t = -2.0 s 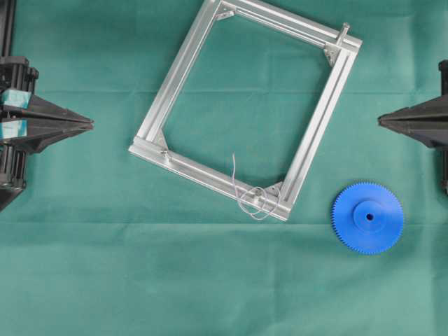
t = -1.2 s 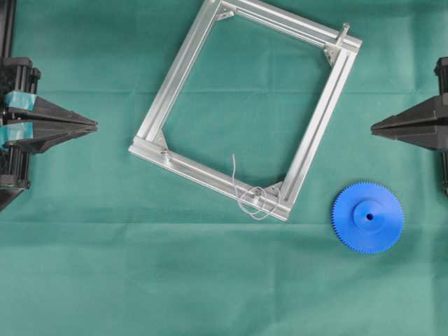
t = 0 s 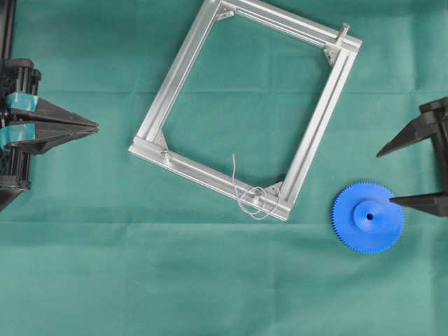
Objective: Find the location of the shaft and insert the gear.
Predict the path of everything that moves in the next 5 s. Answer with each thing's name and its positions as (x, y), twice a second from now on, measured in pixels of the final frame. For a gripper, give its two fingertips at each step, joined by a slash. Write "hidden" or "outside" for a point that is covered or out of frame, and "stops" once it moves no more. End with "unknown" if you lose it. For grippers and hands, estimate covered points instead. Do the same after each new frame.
blue plastic gear: (367, 218) (367, 218) (367, 218) (367, 218) (367, 218) (367, 218) (367, 218) (367, 218) (368, 221) (365, 223) (347, 215)
robot's left gripper: (80, 131)/(80, 132) (92, 134)/(92, 135) (93, 131)/(93, 132) (94, 132)/(94, 133) (94, 132)/(94, 133) (94, 132)/(94, 132) (95, 128)/(95, 129) stops
robot's right gripper: (389, 210)/(375, 154) (391, 224)/(376, 172) (382, 236)/(368, 187) (376, 240)/(365, 193) (371, 240)/(363, 194) (371, 243)/(365, 198) (368, 244)/(362, 199) (365, 239)/(361, 205) (364, 239)/(361, 205) (360, 246)/(356, 207) (355, 243)/(351, 202)

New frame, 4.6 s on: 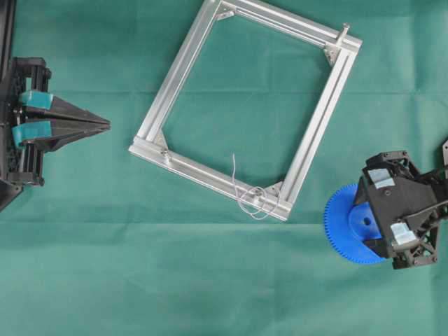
blue plastic gear: (364, 223) (342, 213) (320, 202) (296, 189) (274, 181) (262, 183) (257, 192) (253, 201) (262, 202) (270, 201) (264, 197)
robot's right gripper: (361, 246)/(356, 207) (351, 240)/(348, 199) (322, 227)/(324, 186) (287, 209)/(293, 169) (262, 200)/(269, 161) (249, 198)/(256, 162) (245, 201)/(252, 165) (240, 222)/(246, 185) (255, 223)/(262, 187) (263, 220)/(270, 184) (251, 216)/(257, 179)

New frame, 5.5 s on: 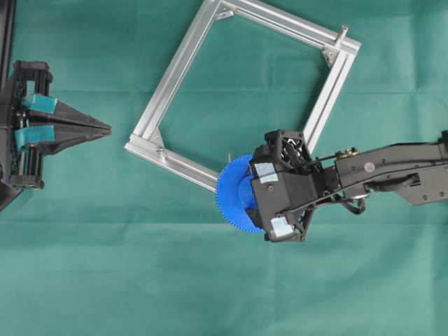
robot's right gripper: (241, 211)/(247, 174) (240, 210)/(246, 174) (241, 211)/(247, 174) (243, 210)/(249, 173) (244, 210)/(251, 174) (249, 212)/(255, 177) (247, 212)/(253, 178) (247, 213)/(253, 178) (247, 216)/(255, 172) (248, 214)/(255, 168) (252, 209)/(260, 162)

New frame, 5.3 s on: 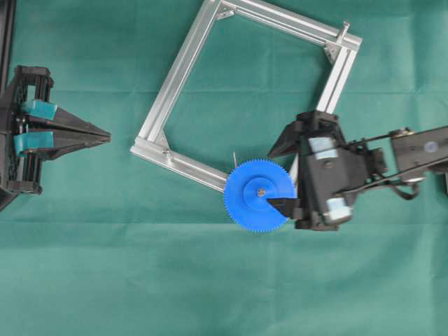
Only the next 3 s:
robot's right gripper: (263, 206)/(271, 157) (301, 197)/(306, 146) (320, 191)/(324, 140) (327, 193)/(330, 142) (337, 196)/(338, 147) (352, 196)/(351, 148) (358, 196)/(357, 149)

